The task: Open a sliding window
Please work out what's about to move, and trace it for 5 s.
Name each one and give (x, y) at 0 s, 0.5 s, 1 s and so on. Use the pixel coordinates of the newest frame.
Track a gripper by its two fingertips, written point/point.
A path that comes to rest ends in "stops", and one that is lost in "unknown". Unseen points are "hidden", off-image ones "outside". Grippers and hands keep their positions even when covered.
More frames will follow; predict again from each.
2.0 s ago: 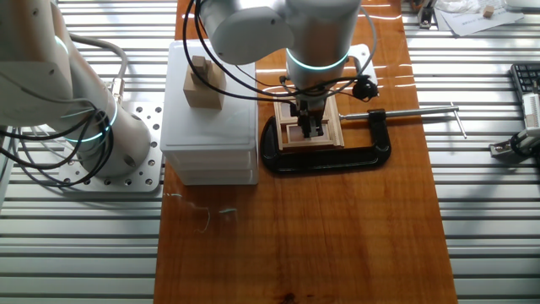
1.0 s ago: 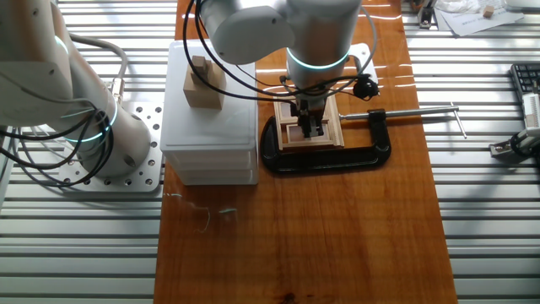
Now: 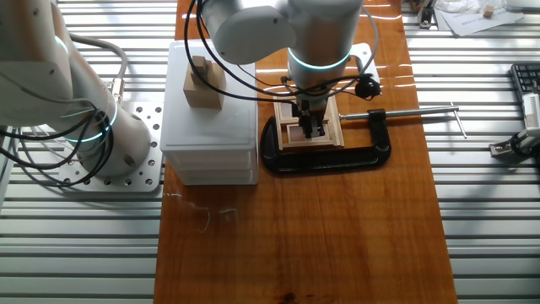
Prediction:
small wooden sliding window sash: (300, 133) (300, 133) (302, 133) (303, 133) (304, 133) (305, 133) (306, 133) (307, 133) stops
gripper: (307, 131)/(307, 131) (307, 131)/(307, 131) (308, 131)/(308, 131) (310, 131)/(310, 131) (311, 131)/(311, 131) (312, 131)/(312, 131) (312, 131)/(312, 131) (314, 131)/(314, 131) (315, 131)/(315, 131) (317, 131)/(317, 131) (319, 130)/(319, 130)

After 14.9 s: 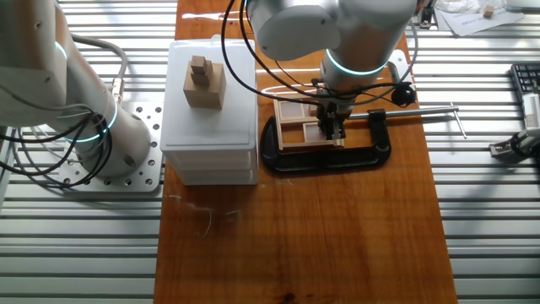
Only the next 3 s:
gripper: (323, 131)/(323, 131) (324, 132)/(324, 132) (325, 131)/(325, 131) (322, 130)/(322, 130) (317, 125)/(317, 125) (323, 117)/(323, 117) (334, 112)/(334, 112)

